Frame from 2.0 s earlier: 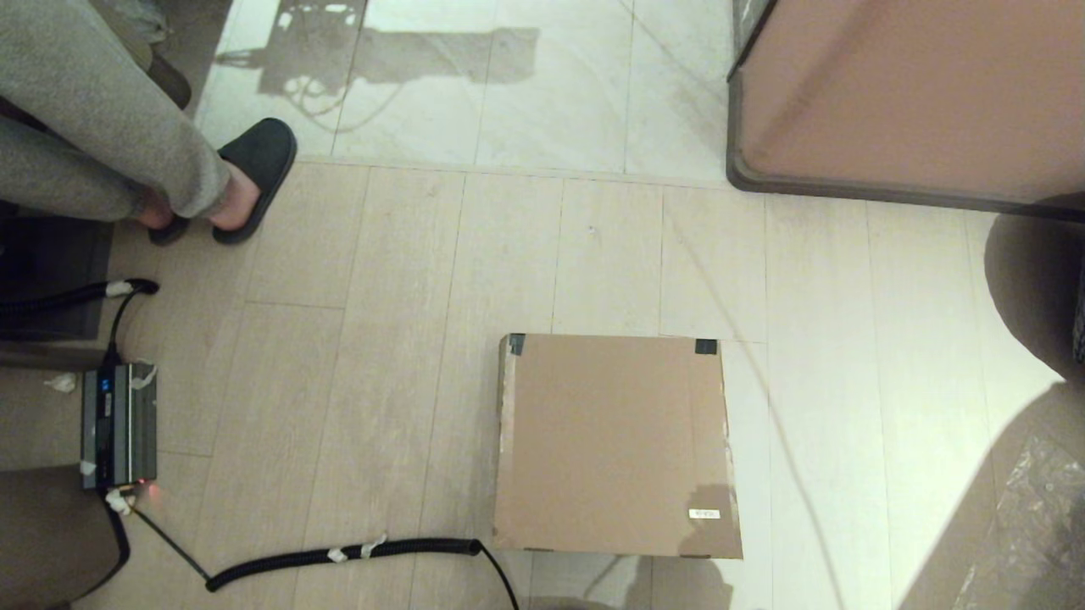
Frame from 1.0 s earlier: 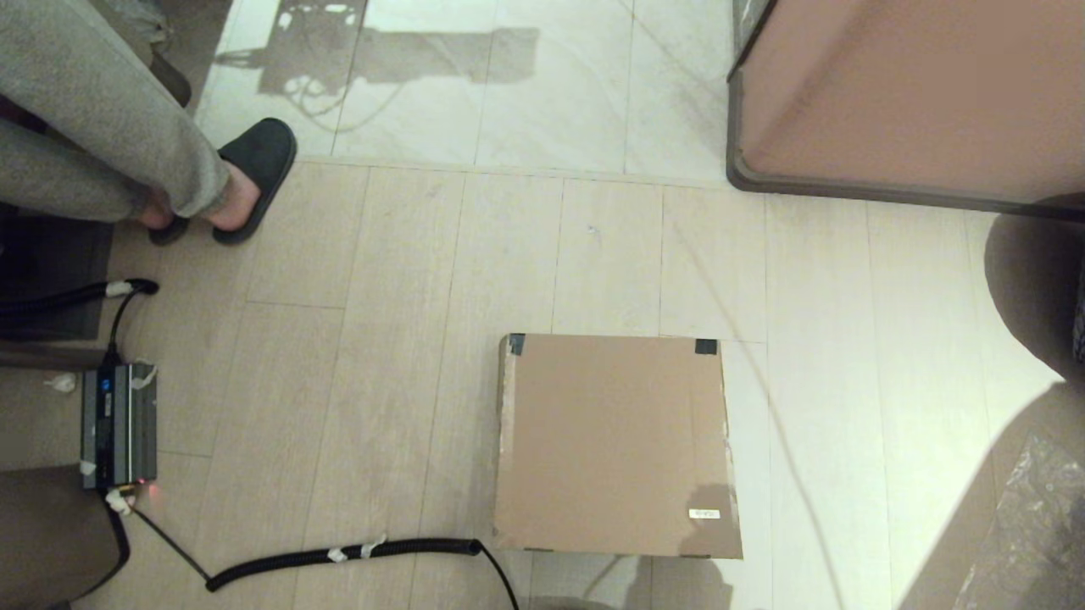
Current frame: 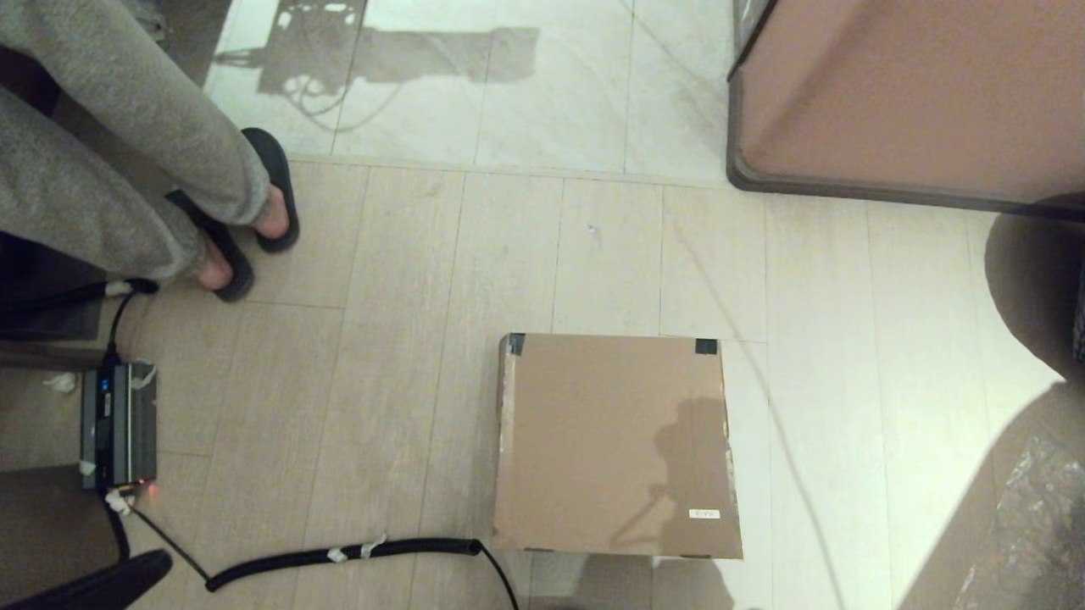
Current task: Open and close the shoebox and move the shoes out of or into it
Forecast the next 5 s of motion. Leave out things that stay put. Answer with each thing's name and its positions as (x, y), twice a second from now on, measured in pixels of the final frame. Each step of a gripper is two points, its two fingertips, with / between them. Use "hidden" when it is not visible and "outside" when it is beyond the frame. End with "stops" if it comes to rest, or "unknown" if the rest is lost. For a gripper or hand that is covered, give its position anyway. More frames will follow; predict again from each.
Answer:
brown cardboard shoebox: (615, 444) (615, 444) (615, 444) (615, 444) (615, 444) (615, 444) (615, 438) (615, 433) (615, 428) (616, 423) (621, 421)
robot's left gripper: (159, 548)/(161, 548) (347, 439)/(349, 438) (430, 444)/(432, 444) (465, 451)/(467, 451) (489, 442)/(491, 442) (497, 443)/(499, 443) (505, 434)/(507, 433) (503, 416)/(505, 415) (496, 395)/(498, 395) (494, 385)/(496, 384) (491, 367)/(493, 366)
robot's right gripper: outside (924, 430)/(927, 431) (782, 427)/(784, 427) (746, 458)/(748, 458) (739, 476)/(741, 476) (720, 484)/(722, 485) (720, 476)/(722, 477) (729, 466)/(731, 467) (732, 464)/(734, 465) (732, 473)/(733, 475) (754, 458)/(755, 460)

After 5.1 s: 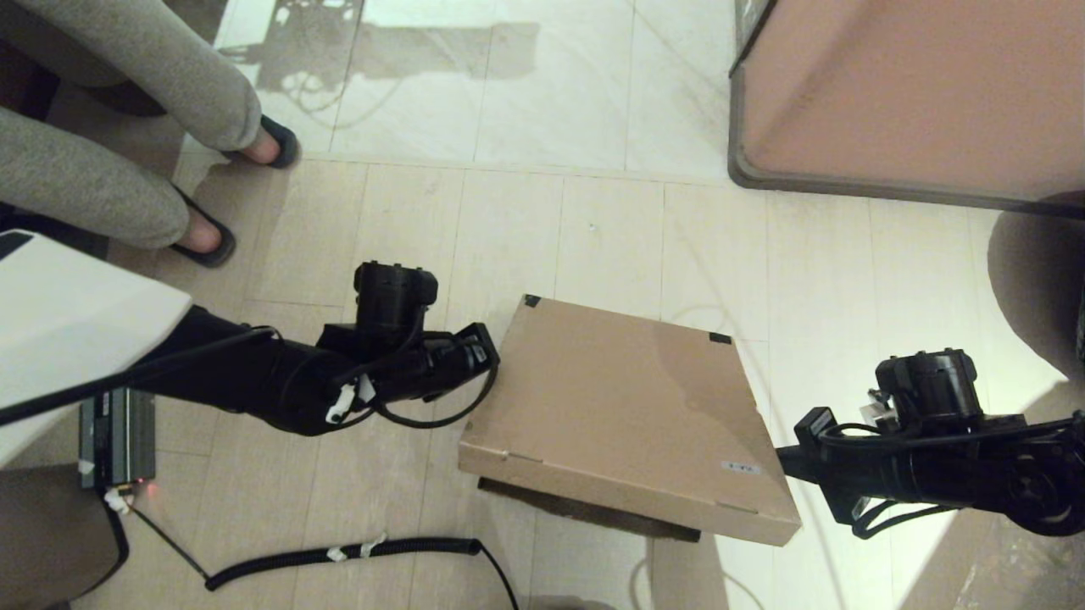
brown cardboard shoebox: (622, 420) (608, 422) (607, 422) (607, 422) (627, 426) (635, 428) (634, 429) (637, 429) stops
robot's left gripper: (490, 363)/(492, 362) (484, 351)/(486, 350) (471, 394)/(473, 394) (479, 424)/(481, 424) (506, 443)/(508, 443) (507, 444)/(509, 444) (499, 466)/(502, 466) (503, 471)/(505, 470) (505, 469)/(507, 469) (503, 467)/(505, 467) (502, 461)/(504, 460)
robot's right gripper: (758, 457)/(759, 460) (760, 447)/(760, 449) (772, 473)/(774, 475) (738, 495)/(739, 497) (736, 510)/(738, 512) (751, 516)/(752, 517) (733, 507)/(734, 508) (742, 516)/(743, 518) (739, 525)/(741, 527) (737, 528)/(738, 530) (749, 522)/(750, 525)

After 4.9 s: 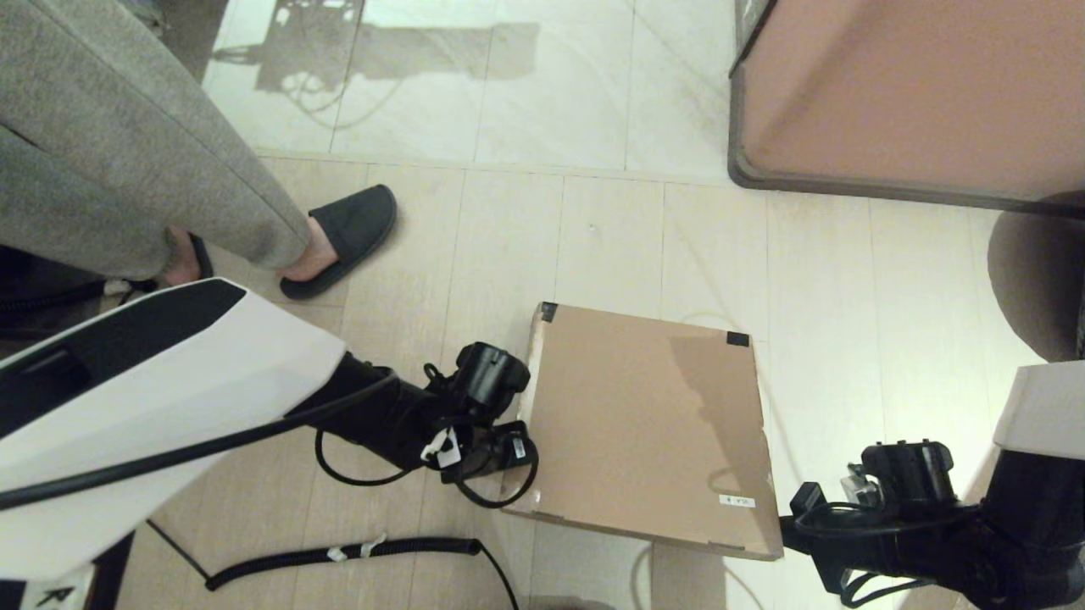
brown cardboard shoebox: (644, 430) (649, 426) (652, 419) (656, 411) (653, 401) (657, 349) (641, 293) (625, 357) (622, 369) stops
white sneaker: hidden hidden hidden hidden (592, 408) (592, 408) (592, 408) (596, 435) stops
white sneaker: hidden hidden hidden hidden (658, 407) (658, 407) (658, 407) (661, 426) stops
robot's left gripper: (502, 462)/(504, 461) (502, 451)/(504, 451) (493, 437)/(496, 436) (457, 414)/(459, 413) (435, 395)/(437, 394) (439, 390)/(441, 389) (456, 392)/(458, 391) (454, 390)/(456, 389) (467, 395)/(469, 394) (495, 365)/(497, 364) (511, 340)/(512, 339)
robot's right gripper: (747, 524)/(749, 526) (749, 511)/(750, 514) (750, 494)/(751, 497) (761, 469)/(761, 472) (772, 414)/(772, 417) (777, 293)/(776, 296) (761, 253)/(760, 256) (744, 316)/(745, 318) (763, 396)/(765, 398) (769, 420)/(771, 421) (771, 465)/(773, 466)

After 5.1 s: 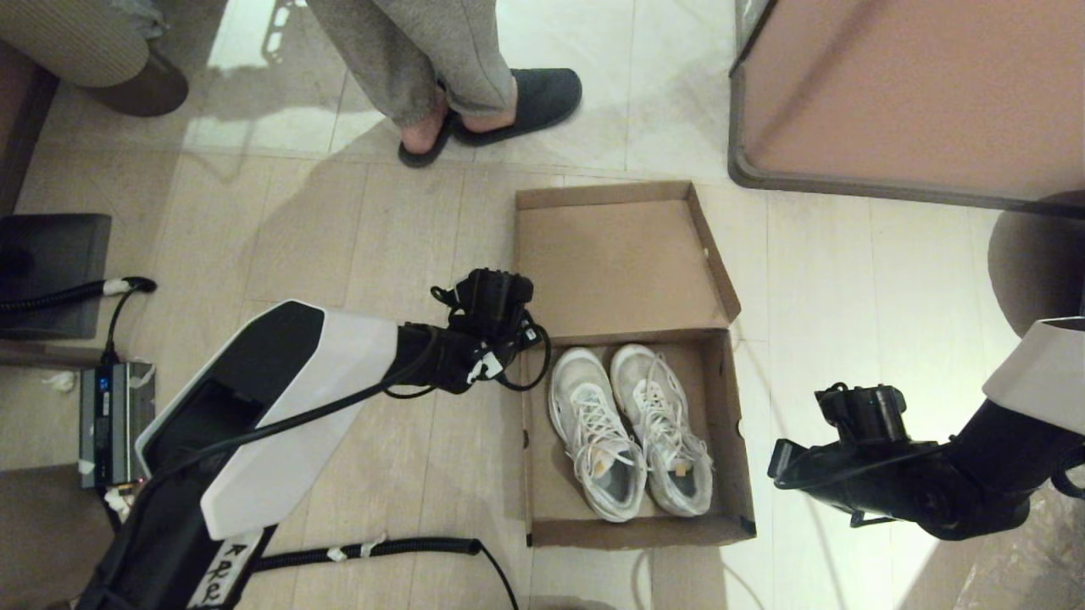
robot's left gripper: (512, 337)/(514, 336) (514, 330)/(516, 329) (485, 355)/(487, 354) (423, 375)/(425, 374) (440, 403)/(443, 403) (473, 413)/(475, 413) (446, 429)/(449, 429) (422, 431)/(425, 431) (408, 435)/(411, 435) (402, 425)/(404, 424) (397, 419)/(400, 418)
robot's right gripper: (770, 468)/(772, 469) (771, 482)/(773, 483) (782, 498)/(784, 499) (784, 488)/(787, 489) (759, 492)/(762, 492) (724, 498)/(727, 498) (654, 499)/(684, 498) (615, 483)/(666, 483) (609, 467)/(666, 469) (633, 465)/(647, 465) (640, 445)/(651, 445)

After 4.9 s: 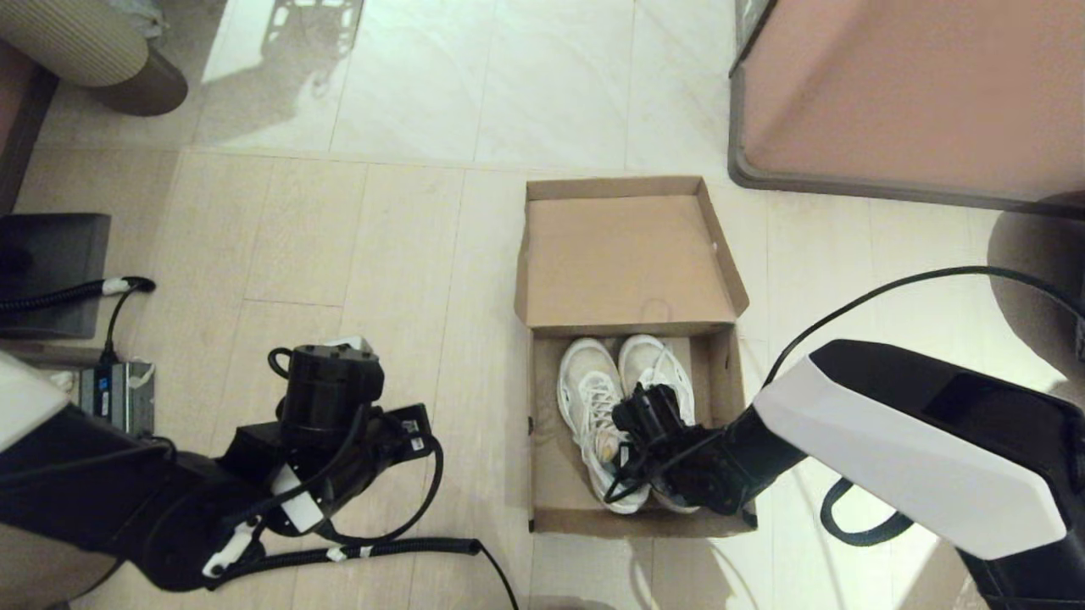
white sneaker: (602, 425) (610, 411) (663, 416) (782, 324) (791, 298) (799, 272) (807, 250) (808, 254) (809, 259) (801, 265) (788, 267)
white sneaker: (665, 424) (678, 414) (755, 433) (876, 357) (872, 323) (868, 289) (865, 260) (871, 264) (876, 269) (869, 275) (857, 288)
robot's left gripper: (399, 422)/(401, 421) (387, 409)/(390, 408) (382, 405)/(384, 404) (371, 406)/(374, 406) (367, 406)/(370, 405) (358, 409)/(361, 408) (350, 413)/(353, 413) (349, 414)/(352, 413) (346, 408)/(349, 407) (341, 403)/(344, 403) (332, 402)/(335, 401)
robot's right gripper: (638, 453)/(649, 453) (645, 439)/(658, 441) (698, 458)/(714, 461) (835, 365)/(851, 371) (904, 342)/(919, 348) (864, 297)/(876, 301) (832, 282)/(842, 285) (837, 269)/(848, 273) (856, 275)/(868, 279) (851, 276)/(864, 280) (810, 271)/(852, 278)

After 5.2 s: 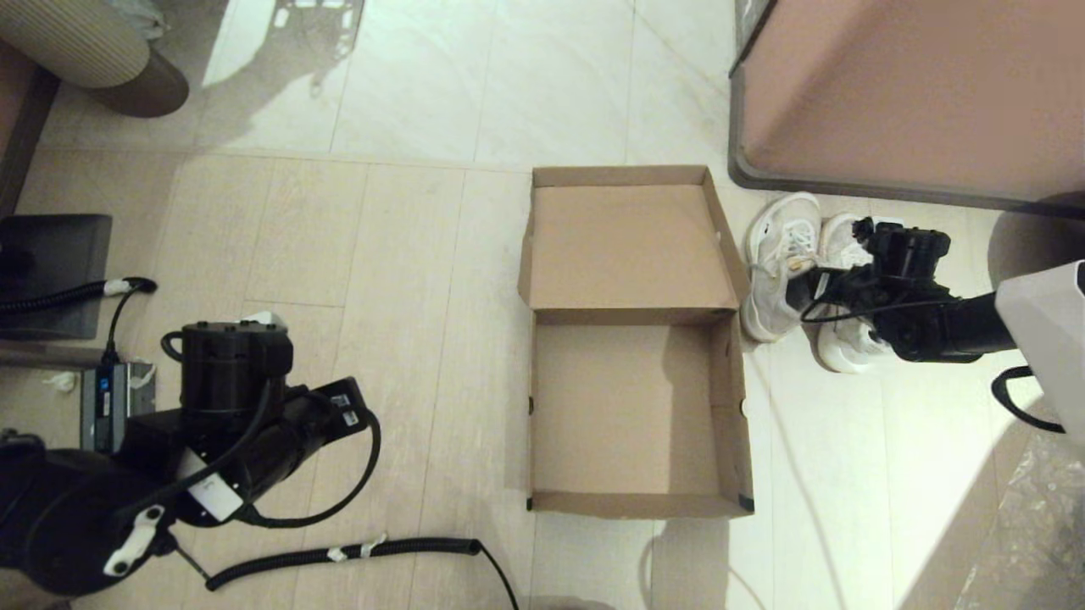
brown cardboard shoebox: (634, 342) (634, 342) (634, 342) (634, 342) (634, 342) (617, 342) (601, 342) stops
robot's left gripper: (333, 402)/(335, 401) (334, 401)/(337, 400) (325, 402)/(328, 401) (316, 407)/(318, 406) (312, 409)/(315, 408) (309, 411)/(312, 410) (306, 419)/(309, 418) stops
robot's right gripper: (809, 269)/(859, 276) (806, 282)/(868, 291) (771, 382)/(775, 382) (757, 399)/(759, 399) (766, 392)/(769, 393) (726, 389)/(728, 389) (705, 387)/(708, 387) (747, 367)/(749, 367) (823, 303)/(862, 309) (814, 289)/(873, 298) (800, 302)/(864, 309)

